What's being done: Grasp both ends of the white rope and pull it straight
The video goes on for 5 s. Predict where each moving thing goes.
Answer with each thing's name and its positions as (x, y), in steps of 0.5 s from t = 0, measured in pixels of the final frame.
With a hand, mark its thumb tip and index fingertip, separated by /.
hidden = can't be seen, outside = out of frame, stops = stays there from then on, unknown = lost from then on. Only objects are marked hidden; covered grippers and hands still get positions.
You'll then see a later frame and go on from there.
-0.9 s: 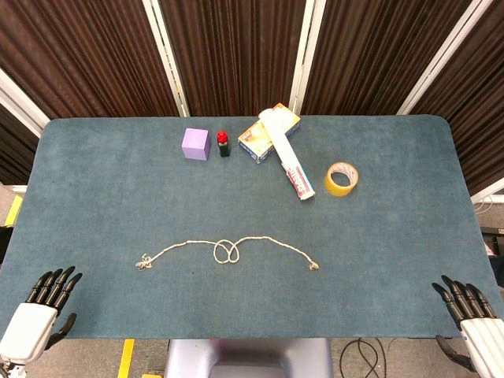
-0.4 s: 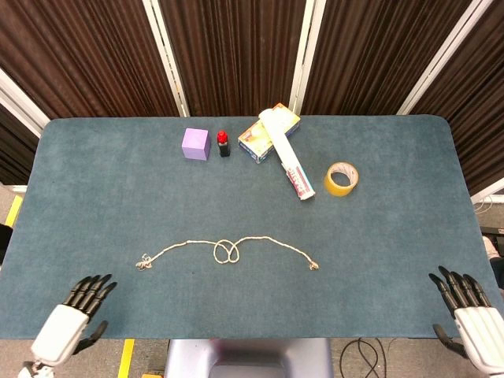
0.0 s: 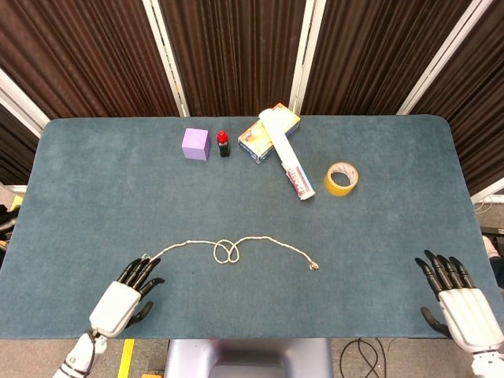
left robot hand: (151, 302)/(164, 280) (151, 280)/(158, 261) (147, 267)/(150, 252) (143, 263)/(145, 253) (143, 264)/(145, 255) (143, 262)/(144, 254) (140, 260)/(141, 252) (137, 259)/(138, 251) (135, 258)/(136, 250) stops
right robot hand: (422, 308)/(416, 258) (410, 301)/(402, 254) (405, 298)/(396, 252) (404, 298)/(395, 252) (403, 298)/(394, 253) (397, 297)/(386, 252) (361, 288)/(347, 250) (328, 275)/(319, 251) (320, 271)/(316, 252) (314, 267)/(310, 251) (310, 266)/(307, 252)

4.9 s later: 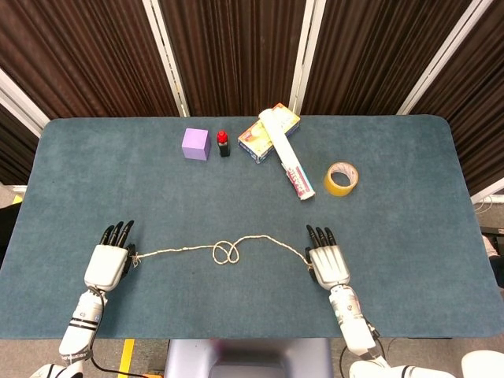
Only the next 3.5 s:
white rope: (223, 250) (223, 250) (224, 249) (231, 248) (245, 247) (252, 246) (257, 248) (259, 249)
left robot hand: (132, 256)/(134, 249) (131, 255)/(132, 247) (127, 253)/(129, 245) (114, 250)/(116, 241) (105, 250)/(106, 241) (104, 252)/(106, 244) (111, 254)/(113, 245) (112, 257)/(118, 229)
right robot hand: (310, 266)/(307, 252) (311, 265)/(308, 250) (318, 258)/(316, 243) (347, 245)/(345, 230) (385, 237)/(386, 222) (401, 238)/(403, 223) (402, 240)/(404, 226) (411, 245)/(409, 215)

